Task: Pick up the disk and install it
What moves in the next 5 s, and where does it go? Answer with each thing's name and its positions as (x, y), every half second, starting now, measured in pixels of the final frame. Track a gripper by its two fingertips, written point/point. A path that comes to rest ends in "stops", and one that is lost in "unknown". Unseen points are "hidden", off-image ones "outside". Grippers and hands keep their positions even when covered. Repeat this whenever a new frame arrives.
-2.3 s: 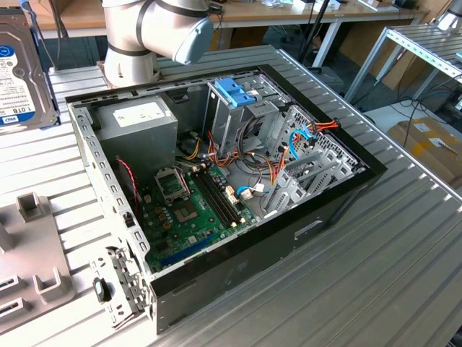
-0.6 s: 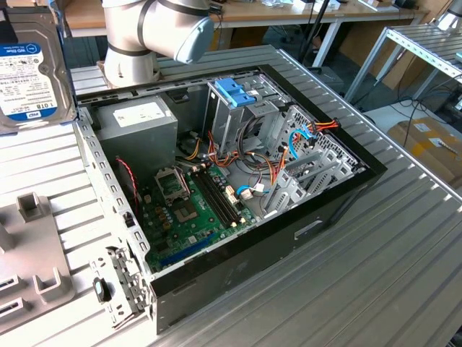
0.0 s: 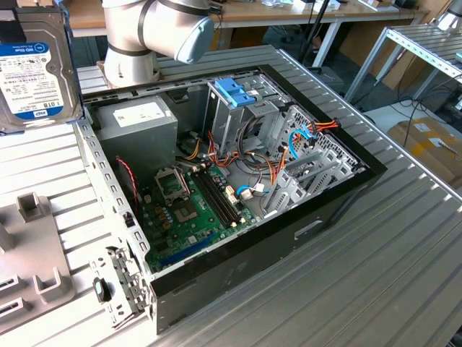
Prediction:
hard disk in blue caddy: (30, 69) (38, 68) (43, 68) (48, 67) (54, 67) (59, 66) (64, 65) (73, 64) (82, 63) (91, 62) (100, 61)
gripper: (18, 36)/(21, 46) (26, 35)/(30, 45) (32, 34)/(37, 44) (40, 33)/(44, 44) (45, 33)/(50, 43) (52, 32)/(57, 42) (60, 31)/(65, 41) (68, 30)/(73, 40) (77, 30)/(83, 39) (87, 29)/(93, 38) (97, 28)/(103, 37)

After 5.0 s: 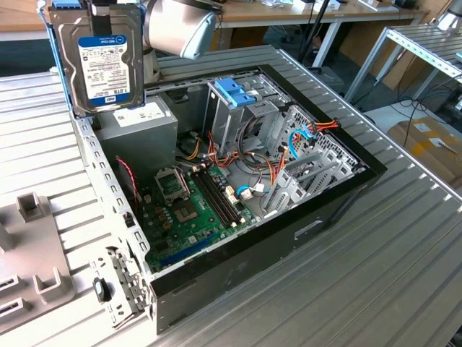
hard disk in blue caddy: (100, 61) (107, 60) (117, 59) (121, 59) (123, 59) (126, 58) (132, 57) (139, 56) (150, 55) (160, 54) (171, 53)
gripper: (97, 28)/(103, 37) (107, 27)/(114, 36) (116, 26)/(123, 35) (122, 26)/(129, 34) (123, 26)/(129, 34) (125, 25)/(132, 34) (131, 25)/(138, 33) (141, 24)/(148, 32) (151, 23)/(158, 31) (161, 22)/(169, 30) (171, 22)/(179, 29)

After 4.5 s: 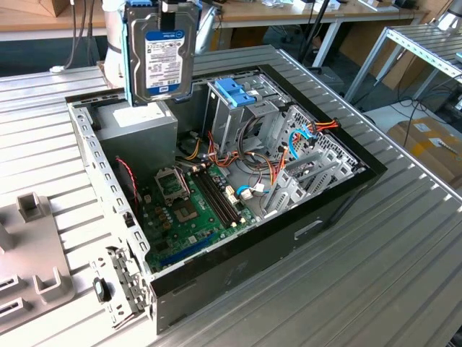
hard disk in blue caddy: (160, 54) (171, 53) (183, 51) (194, 50) (205, 49) (221, 47) (230, 46) (239, 45) (248, 43) (251, 43) (253, 42)
gripper: (161, 22)/(169, 30) (171, 22)/(179, 29) (181, 21)/(189, 28) (195, 19)/(203, 27) (207, 18)/(216, 25) (222, 17)/(231, 24) (234, 16)/(243, 22) (243, 15)/(251, 21) (252, 14)/(261, 20) (258, 14)/(267, 20) (259, 14)/(267, 20)

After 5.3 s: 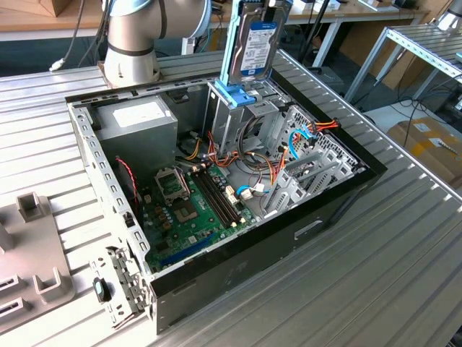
hard disk in blue caddy: (253, 42) (255, 43) (257, 45) (260, 46) (263, 48) (265, 50) (267, 51) (268, 52) (269, 53) stops
gripper: (259, 14)/(268, 20) (260, 15)/(269, 21) (262, 16)/(271, 23) (265, 18)/(274, 25) (268, 20)/(277, 27) (271, 22)/(280, 29) (273, 24)/(283, 31) (274, 24)/(283, 31) (274, 24)/(283, 31) (275, 26)/(285, 32) (278, 27)/(287, 34)

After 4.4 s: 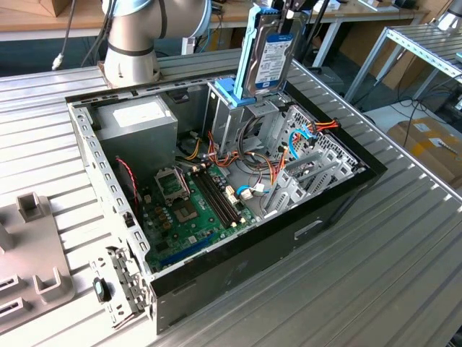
hard disk in blue caddy: (269, 53) (271, 54) (273, 56) (275, 57) (275, 56) (276, 55) stops
gripper: (275, 25)/(284, 32) (277, 27)/(286, 34) (280, 29)/(289, 36) (280, 29)/(290, 36) (281, 29)/(290, 35) (281, 26)/(291, 33) (282, 25)/(292, 32) (282, 25)/(292, 32) stops

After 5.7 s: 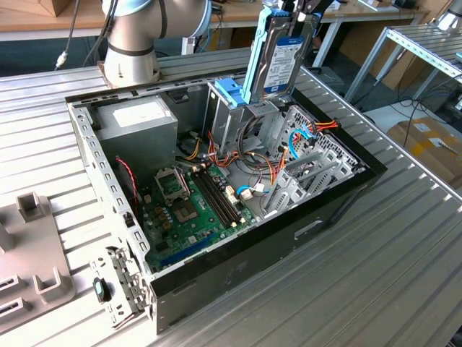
gripper: (285, 28)/(295, 35) (286, 28)/(296, 35) (287, 29)/(297, 36) (288, 30)/(298, 37) (289, 31)/(299, 38) (289, 31)/(299, 38) stops

